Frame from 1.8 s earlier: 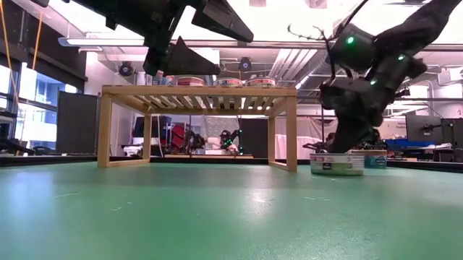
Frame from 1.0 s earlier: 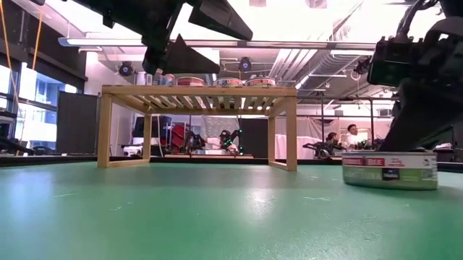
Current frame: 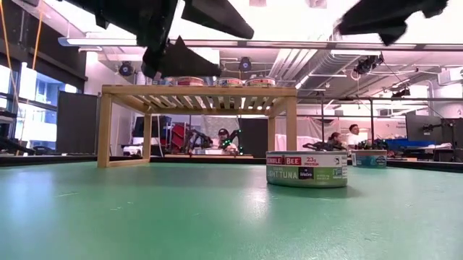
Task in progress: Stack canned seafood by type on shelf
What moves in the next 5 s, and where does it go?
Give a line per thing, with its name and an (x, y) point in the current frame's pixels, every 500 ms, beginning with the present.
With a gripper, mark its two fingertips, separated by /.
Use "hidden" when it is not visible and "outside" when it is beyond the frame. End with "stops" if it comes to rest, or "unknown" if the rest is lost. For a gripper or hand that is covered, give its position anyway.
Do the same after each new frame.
green and white tuna can: (307, 169) (307, 169) (307, 169) (305, 169) (298, 169) (288, 169) (287, 169) (281, 169) (272, 169) (263, 168) (269, 165)
robot's left gripper: (223, 71)/(252, 36) (239, 91)/(267, 59) (237, 109)/(256, 83) (247, 162)/(272, 157) (269, 181)/(292, 174) (252, 173)/(273, 169) (240, 176)/(258, 176) (244, 173)/(262, 174) (253, 175)/(270, 177) (243, 181)/(261, 182) (238, 183)/(258, 184)
robot's right gripper: (332, 26)/(330, 31) outside/(412, 139) (389, 169)/(353, 165) (330, 182)/(314, 177) (310, 178)/(295, 174) (323, 183)/(309, 183) (334, 186)/(319, 186) (311, 171)/(294, 167) (285, 171)/(268, 166) (293, 181)/(278, 172) (297, 184)/(285, 183)

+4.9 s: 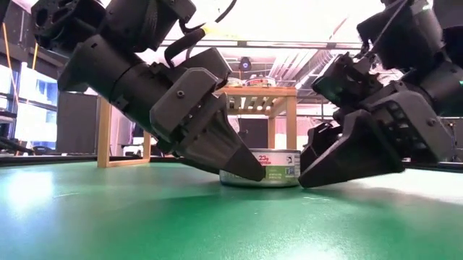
green and white tuna can: (260, 168) (293, 155) (312, 149) (311, 154) (311, 159) (312, 165) (314, 171) (311, 171) (307, 171) stops
robot's left gripper: (237, 186)/(255, 188) (249, 132)/(273, 118) (258, 70)/(277, 46) (269, 143)/(292, 133) (273, 174)/(294, 168) (291, 163)/(311, 153) (298, 115)/(318, 93) (263, 160)/(275, 157) (272, 182)/(288, 185) (276, 178)/(291, 181) (277, 177)/(293, 179)
robot's right gripper: (300, 185)/(284, 181) (333, 162)/(324, 159) (372, 143)/(357, 143) (387, 193)/(358, 183) (335, 154)/(316, 154) (337, 96)/(309, 113) (365, 121)/(332, 129) (364, 153)/(336, 155) (333, 166)/(306, 165) (330, 166)/(301, 163) (345, 144)/(312, 151)

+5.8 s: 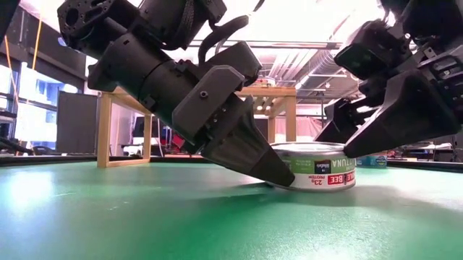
green and white tuna can: (310, 167) (308, 167) (305, 161) (302, 165) (298, 164) (325, 106) (290, 52) (276, 54) (270, 69) (266, 82) (267, 82)
robot's left gripper: (275, 179)/(291, 182) (274, 180)/(289, 183) (274, 180)/(290, 183) (274, 180)/(290, 182) (260, 177)/(275, 177) (233, 184)/(244, 192) (234, 167)/(249, 174) (238, 164)/(255, 169) (243, 115)/(261, 105) (252, 40)/(273, 23) (253, 53)/(268, 42)
robot's right gripper: (345, 154)/(309, 157) (339, 165)/(306, 164) (335, 165)/(294, 156) (323, 181)/(286, 164) (322, 176)/(291, 164) (355, 144)/(319, 141) (297, 29)/(296, 47) (263, 66)/(271, 75) (264, 73)/(272, 83) (267, 79)/(276, 88) (271, 65)/(281, 75)

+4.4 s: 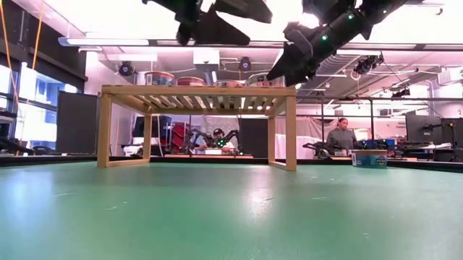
robot's left gripper: (251, 43)/(272, 23) (254, 51)/(269, 39) (254, 69)/(269, 60) (246, 79)/(261, 73) (254, 63)/(269, 56) (255, 84)/(270, 80) (259, 76)/(275, 71) (237, 42)/(253, 38) (246, 74)/(264, 73) (247, 71)/(264, 69) (252, 19)/(269, 9)
robot's right gripper: (267, 78)/(275, 87) (269, 75)/(278, 83) (293, 32)/(300, 49) (315, 19)/(315, 45) (322, 20)/(321, 47) (326, 32)/(327, 56) (334, 57)/(339, 70) (343, 118)/(355, 117) (344, 126)/(362, 123) (344, 126)/(362, 123) (350, 136)/(368, 131)

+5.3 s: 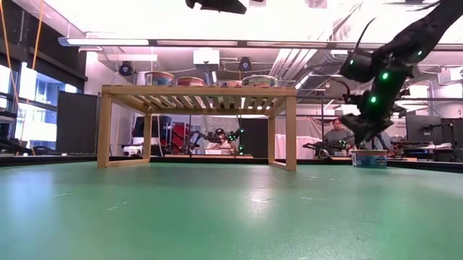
blue Wild Planet can: (370, 159) (371, 159) (371, 159) (391, 161) (397, 164) (272, 164) (229, 163) (226, 162) (227, 162) (246, 162) (260, 158)
robot's left gripper: (248, 11)/outside (217, 10)/(235, 1) (211, 3)/outside (210, 2)/outside outside (144, 5)/outside (107, 99)/(106, 86) (154, 143)/(166, 150) (180, 167)/(177, 173) (219, 162)/(224, 174) (241, 175)/(252, 182)
robot's right gripper: (355, 141)/(366, 138) (365, 151)/(365, 151) (366, 159)/(366, 159) (387, 160)/(387, 160) (412, 152)/(412, 152) (265, 137)/(265, 137) (191, 23)/(191, 23) (267, 46)/(267, 46) (281, 71)/(281, 71) (301, 133)/(301, 133) (282, 169)/(282, 169)

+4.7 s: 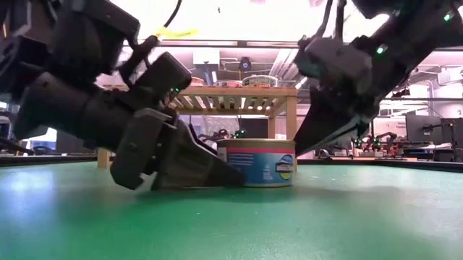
blue Wild Planet can: (256, 162) (262, 156) (267, 155) (269, 161) (278, 164) (289, 164) (297, 164) (295, 164) (279, 164) (268, 164) (265, 164)
robot's left gripper: (232, 168)/(240, 181) (246, 180)/(257, 180) (252, 177)/(258, 183) (251, 185)/(257, 187) (253, 171)/(255, 177) (274, 162)/(287, 164) (277, 168)/(294, 174) (279, 167)/(296, 171) (272, 156)/(283, 156) (247, 169)/(254, 180) (232, 173)/(237, 183)
robot's right gripper: (292, 152)/(292, 152) (281, 171)/(281, 171) (279, 169)/(279, 169) (285, 173)/(285, 173) (300, 181)/(300, 181) (300, 180)/(300, 180) (307, 154)/(307, 154) (323, 156)/(323, 156) (316, 158)/(316, 158) (314, 156)/(314, 156) (312, 155)/(312, 155)

